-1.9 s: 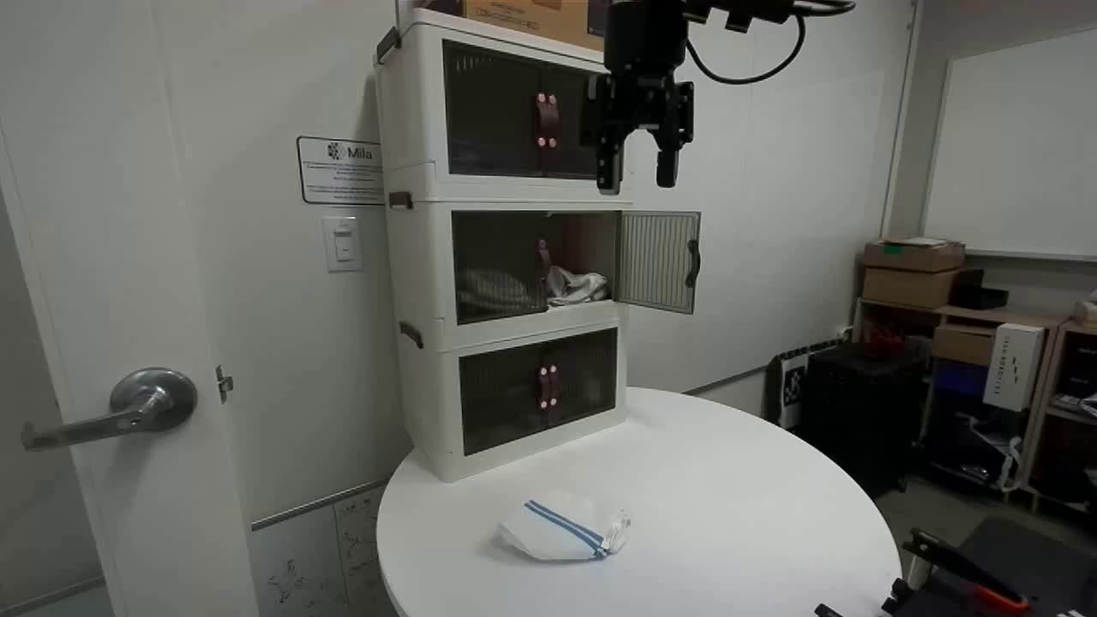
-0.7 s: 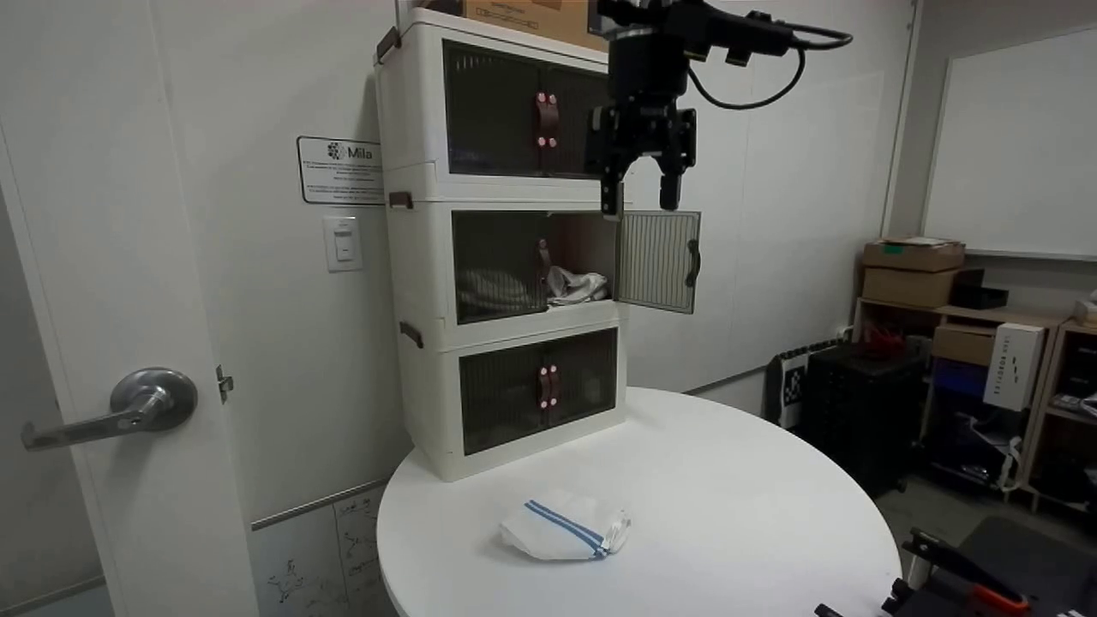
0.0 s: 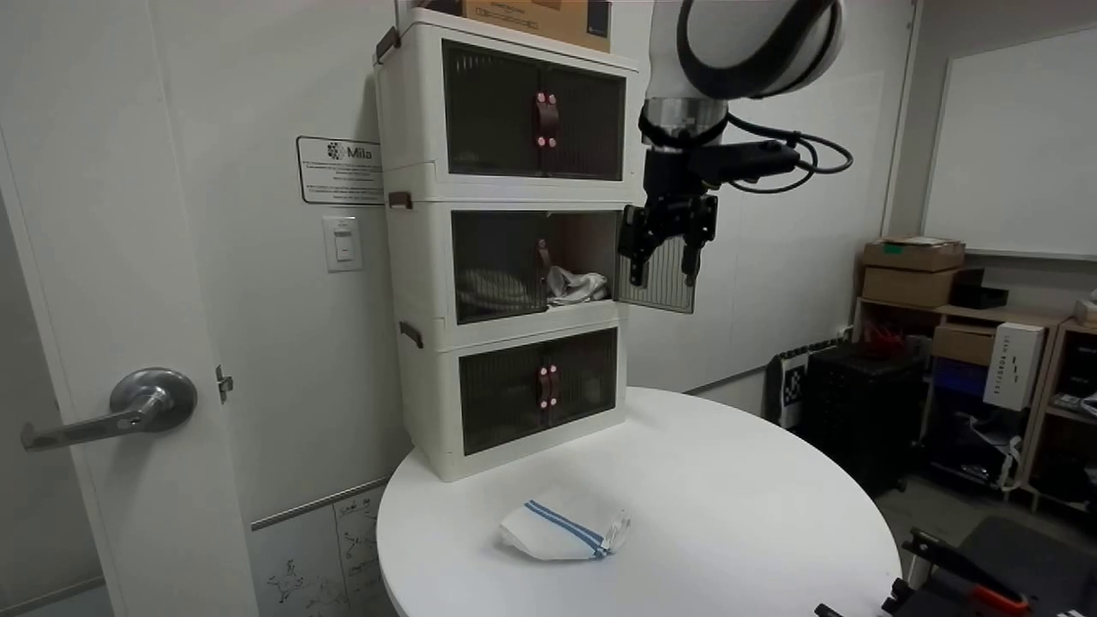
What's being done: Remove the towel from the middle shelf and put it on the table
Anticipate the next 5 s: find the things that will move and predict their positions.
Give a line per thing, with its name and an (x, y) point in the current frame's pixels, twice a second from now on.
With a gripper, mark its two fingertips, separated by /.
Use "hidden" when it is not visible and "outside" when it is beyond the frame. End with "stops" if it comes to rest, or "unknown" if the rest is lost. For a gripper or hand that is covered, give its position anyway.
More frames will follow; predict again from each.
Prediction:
gripper: (685, 273)/(639, 287) (683, 301)/(646, 323) (671, 308)/(636, 331) (645, 297)/(614, 323) (627, 290)/(598, 319) (613, 285)/(585, 313) (605, 270)/(577, 297) (604, 269)/(576, 295) (600, 267)/(572, 292) (597, 270)/(569, 294) (589, 272)/(571, 288)

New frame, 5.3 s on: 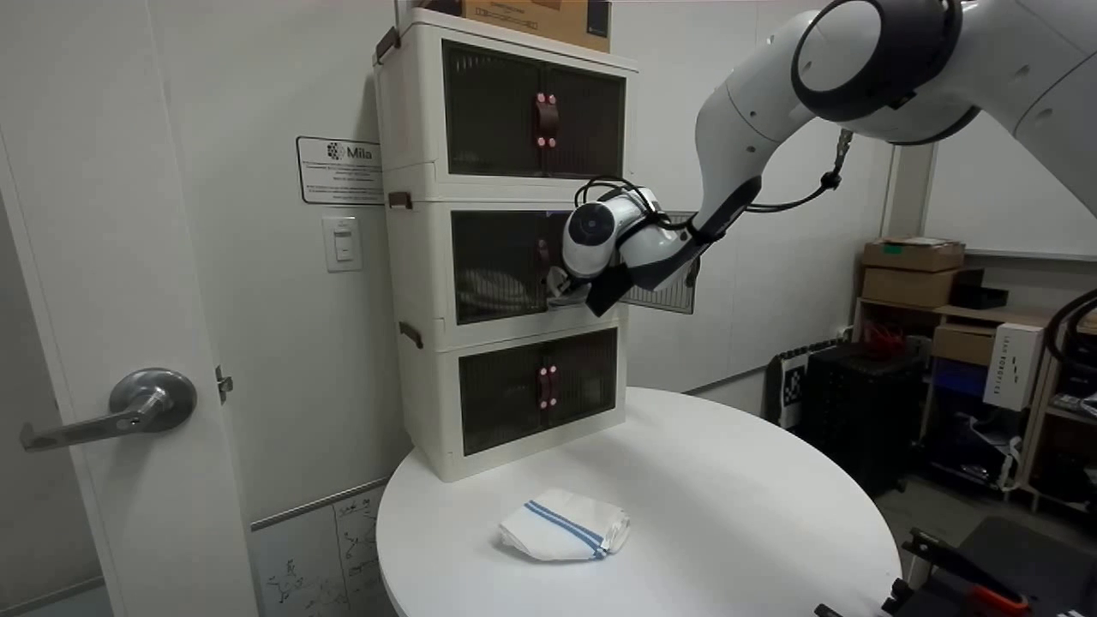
white towel with red stripes: (574, 286) (574, 286) (574, 286) (574, 286) (574, 287) (575, 289) (592, 308) (625, 333) (690, 382) (726, 442) (713, 491)
gripper: (583, 278)/(575, 285) (582, 288)/(575, 295) (587, 283)/(567, 300) (575, 292)/(571, 295) (573, 297)/(572, 298) (598, 292)/(597, 292) (627, 298)/(626, 298) (669, 301)/(667, 301) (709, 284)/(707, 284) (725, 269)/(723, 269) (716, 336)/(709, 337)

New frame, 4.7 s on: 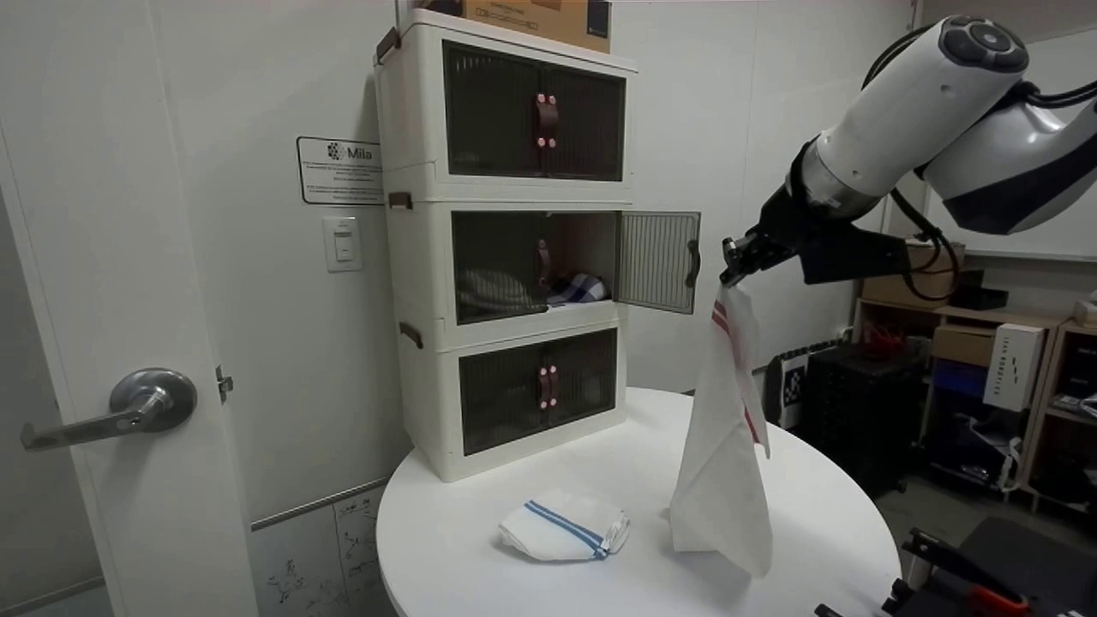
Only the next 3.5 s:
white towel with red stripes: (723, 454) (708, 510) (704, 521) stops
gripper: (724, 282)/(722, 282) (718, 364)/(703, 366) (742, 439)/(701, 442) (782, 557)/(730, 572) (748, 544)/(694, 561) (745, 532)/(691, 549) (745, 532)/(691, 549) unknown

